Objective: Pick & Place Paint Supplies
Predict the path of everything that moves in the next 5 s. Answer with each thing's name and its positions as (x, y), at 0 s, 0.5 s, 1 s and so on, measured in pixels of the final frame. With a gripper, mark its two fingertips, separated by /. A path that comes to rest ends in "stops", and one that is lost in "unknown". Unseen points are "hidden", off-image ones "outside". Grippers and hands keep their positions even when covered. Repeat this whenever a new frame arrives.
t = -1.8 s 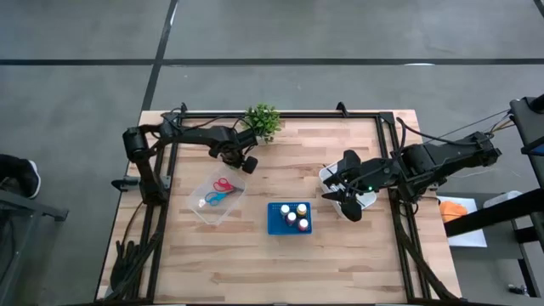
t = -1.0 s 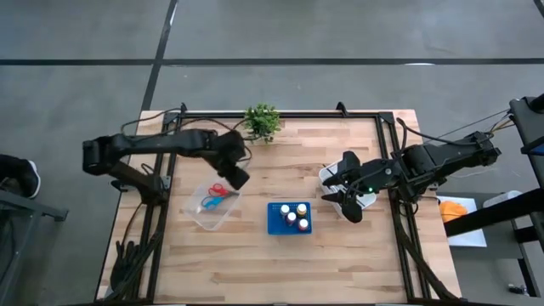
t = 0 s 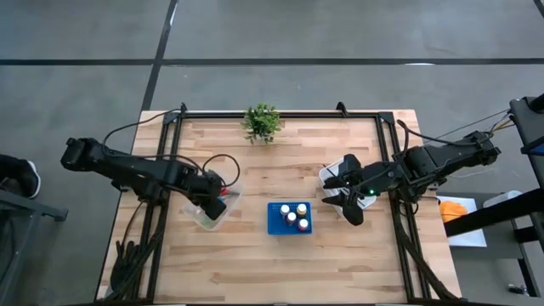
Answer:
robot's left gripper: (214, 204)/(214, 204) (229, 203)/(229, 203) (247, 209)/(247, 209) (238, 201)/(238, 201) (225, 200)/(225, 200) (219, 203)/(219, 203) (218, 200)/(218, 200) (220, 199)/(220, 199) (220, 199)/(220, 199) (221, 195)/(221, 195) (220, 183)/(220, 183)
robot's right gripper: (323, 202)/(324, 190) (323, 202)/(324, 190) (325, 207)/(325, 194) (325, 207)/(326, 194) (324, 208)/(326, 195) (319, 214)/(320, 202) (311, 222)/(310, 209) (314, 211)/(313, 198) (330, 200)/(329, 188) (343, 205)/(340, 192) (352, 205)/(348, 193)

